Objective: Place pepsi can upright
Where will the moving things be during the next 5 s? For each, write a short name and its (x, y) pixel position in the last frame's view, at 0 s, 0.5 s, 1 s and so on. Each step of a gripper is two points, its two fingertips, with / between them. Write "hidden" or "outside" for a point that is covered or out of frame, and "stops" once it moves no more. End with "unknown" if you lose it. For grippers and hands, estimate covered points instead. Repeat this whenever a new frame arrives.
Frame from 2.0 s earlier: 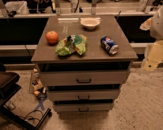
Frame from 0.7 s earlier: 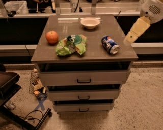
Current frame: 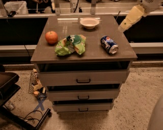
blue pepsi can: (109, 45) (110, 45) (110, 45) (110, 45) (111, 45) (110, 45) (111, 45) (110, 45) (111, 45) (112, 45) (115, 44)
robot gripper: (120, 30)/(136, 16) (115, 30)/(134, 17) (107, 30)/(128, 19) (100, 31)/(126, 21) (99, 33)/(126, 24) (101, 36)/(128, 27) (102, 40)/(126, 31) (100, 40)/(125, 31) (101, 43)/(125, 34) (104, 45)/(127, 37) (110, 46)/(128, 38)

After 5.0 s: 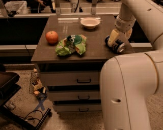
blue pepsi can: (115, 44) (117, 43) (118, 42) (119, 41) (121, 39) (128, 33) (130, 28) (128, 25) (125, 23) (126, 28) (125, 30)
robot gripper: (110, 46)/(128, 38) (112, 45)/(125, 39) (113, 44)/(124, 39) (113, 44)/(124, 38) (115, 41)/(125, 37) (121, 35)/(129, 31) (124, 31)/(130, 27) (122, 28)/(127, 24) (121, 26)/(125, 22) (122, 30)/(125, 26) (121, 33)/(124, 29)

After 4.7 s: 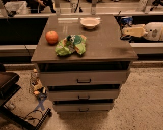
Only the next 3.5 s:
blue pepsi can: (126, 28) (124, 31) (122, 34) (120, 38) stops
robot gripper: (122, 31)/(125, 27) (121, 34)/(123, 30) (119, 38)/(122, 33) (117, 42)/(120, 36) (117, 43)/(120, 37) (117, 44)/(120, 37) (117, 44)/(120, 38) (115, 45)/(119, 38)

